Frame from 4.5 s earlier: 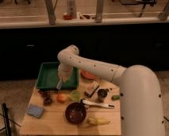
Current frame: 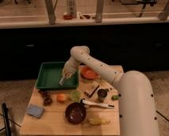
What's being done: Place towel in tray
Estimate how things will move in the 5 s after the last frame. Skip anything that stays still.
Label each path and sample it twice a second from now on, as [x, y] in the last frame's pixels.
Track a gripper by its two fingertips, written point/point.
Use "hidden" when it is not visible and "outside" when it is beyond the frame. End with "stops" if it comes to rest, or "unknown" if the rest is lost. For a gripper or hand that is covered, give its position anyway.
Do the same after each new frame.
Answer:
robot's right gripper: [68, 81]/[61, 76] [68, 81]/[61, 75] [69, 81]/[61, 75] [71, 81]/[59, 71] [71, 80]/[59, 70] [72, 80]/[60, 69] stops

